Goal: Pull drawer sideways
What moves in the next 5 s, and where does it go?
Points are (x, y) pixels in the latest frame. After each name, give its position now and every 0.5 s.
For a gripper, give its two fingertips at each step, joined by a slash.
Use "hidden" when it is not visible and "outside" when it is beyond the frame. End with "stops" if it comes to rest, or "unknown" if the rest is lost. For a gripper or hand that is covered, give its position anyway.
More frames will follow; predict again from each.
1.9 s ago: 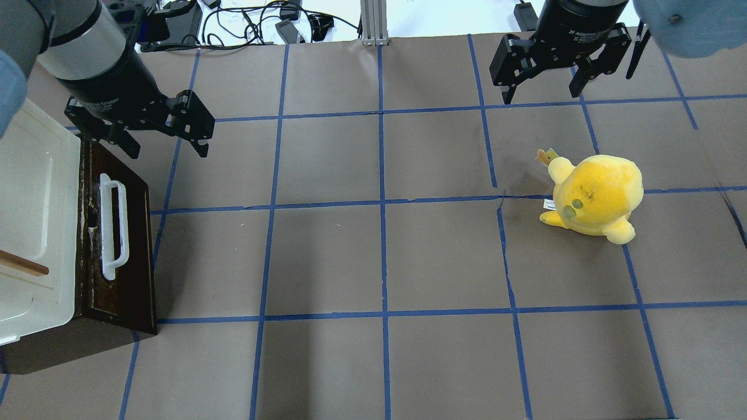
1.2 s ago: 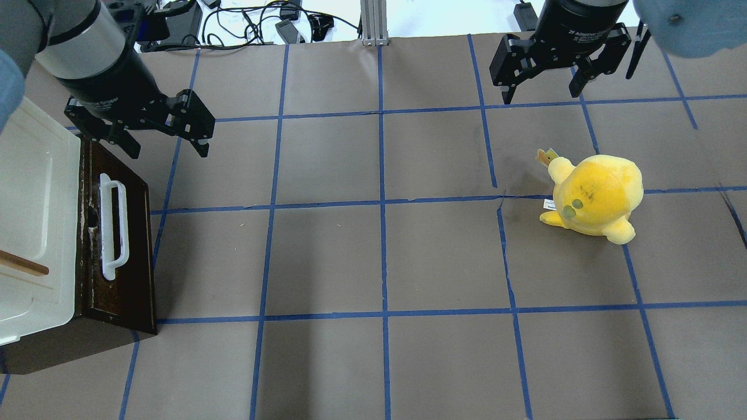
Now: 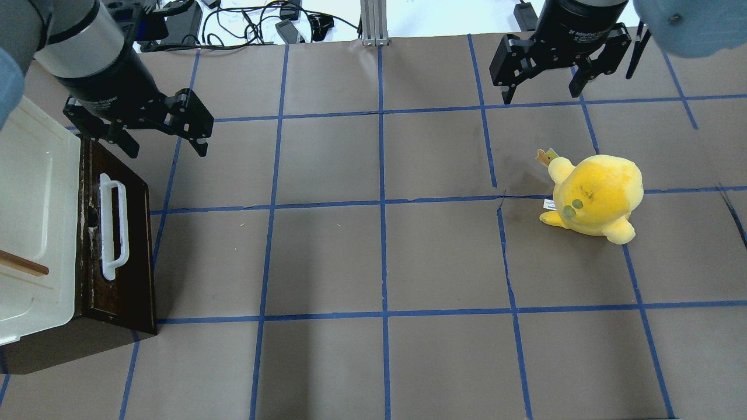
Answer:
robot's left gripper: (141, 154)/(203, 152) (138, 155)/(200, 152) (145, 151)/(206, 148) (149, 171)/(210, 168) (140, 204)/(198, 199) (134, 200)/(188, 201) (124, 197)/(175, 201) (116, 205)/(162, 207) (116, 209)/(156, 210) (116, 210)/(156, 211) (114, 212)/(149, 213)

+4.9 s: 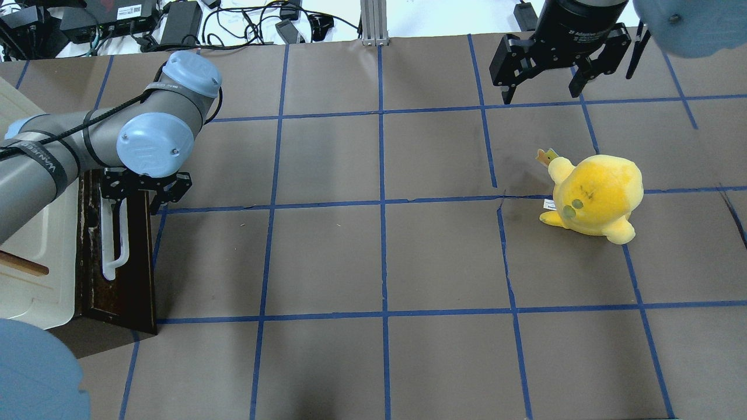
wooden drawer with white handle: (61, 234) (61, 234) (61, 234) (61, 234) (61, 234) (64, 234) (67, 234) (70, 233) (74, 233) (78, 232) (81, 232)
robot's left gripper: (116, 211)/(151, 212) (112, 213)/(148, 214) (113, 213)/(146, 214) (114, 213)/(145, 214) (115, 213)/(139, 214) (118, 213)/(134, 213) (122, 212)/(131, 213) (125, 210)/(134, 210) (130, 209)/(139, 210) (135, 209)/(144, 209) (137, 207)/(145, 208)

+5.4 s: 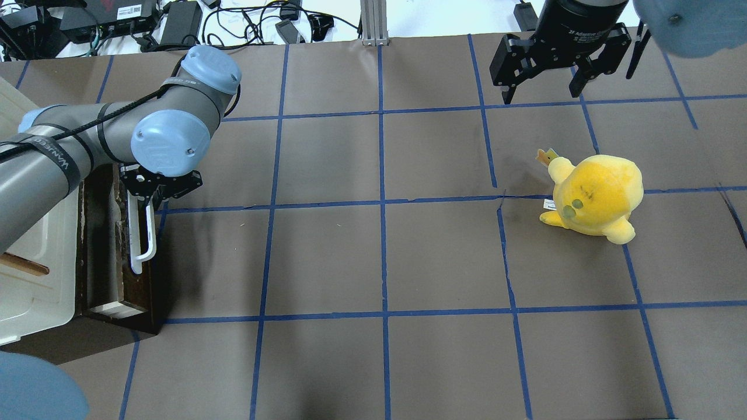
wooden drawer with white handle: (86, 231) (95, 230) (103, 229) (111, 228) (116, 228) (121, 227) (127, 226) (136, 225) stops
robot's left gripper: (144, 207)/(152, 207) (152, 202)/(160, 203) (161, 202)/(170, 202) (171, 203)/(179, 203) (171, 198)/(179, 198) (175, 197)/(184, 197) (186, 195)/(194, 195) (197, 194)/(205, 194) (202, 193)/(210, 193) (193, 190)/(223, 189) (194, 176)/(244, 171)

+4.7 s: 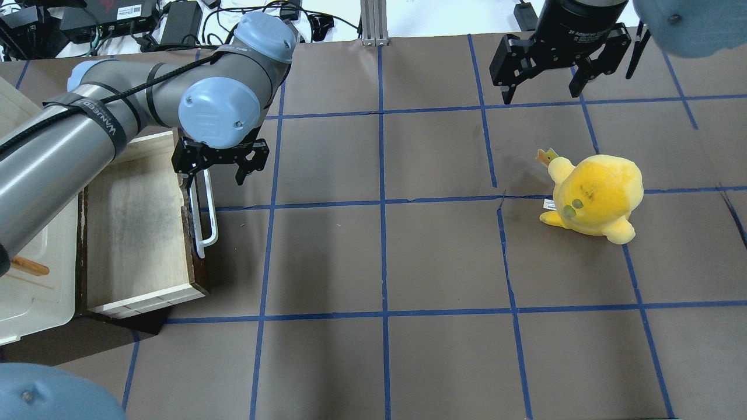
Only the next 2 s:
robot's left gripper: (191, 186)/(233, 184) (199, 165)/(252, 158) (203, 128)/(261, 122) (176, 118)/(237, 111) (135, 125)/(198, 125)

